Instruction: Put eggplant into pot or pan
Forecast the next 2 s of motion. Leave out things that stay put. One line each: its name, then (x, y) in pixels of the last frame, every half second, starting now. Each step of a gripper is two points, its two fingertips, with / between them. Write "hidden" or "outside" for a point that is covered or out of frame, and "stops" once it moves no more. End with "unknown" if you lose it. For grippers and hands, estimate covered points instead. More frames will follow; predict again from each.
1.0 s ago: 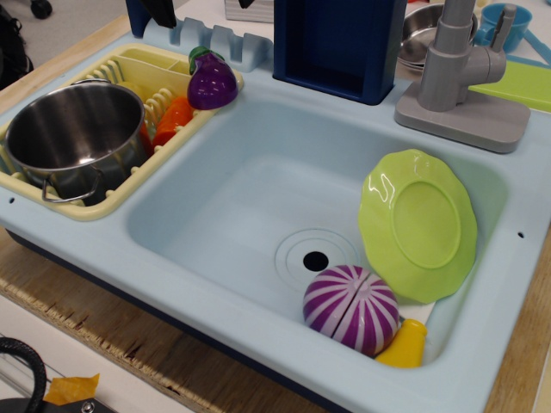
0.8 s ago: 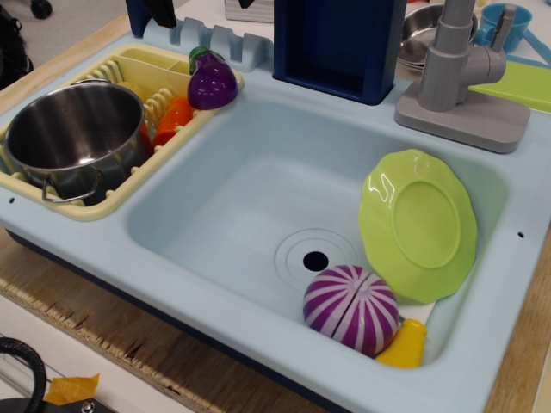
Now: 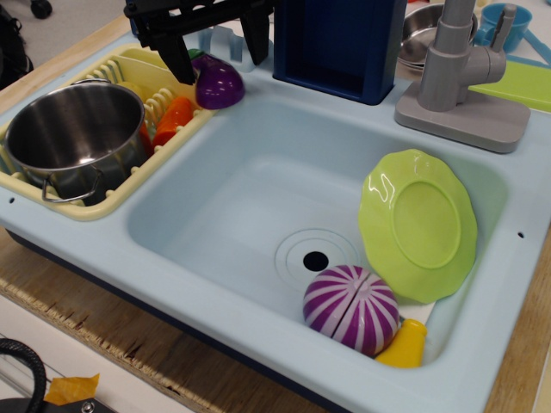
purple toy eggplant: (216, 81) (217, 76) (212, 59) (129, 51) (88, 163)
black robot gripper: (189, 83)/(259, 63) (191, 95)/(254, 77) (183, 76)/(244, 59) (94, 58)/(162, 37) (28, 112)/(108, 78)

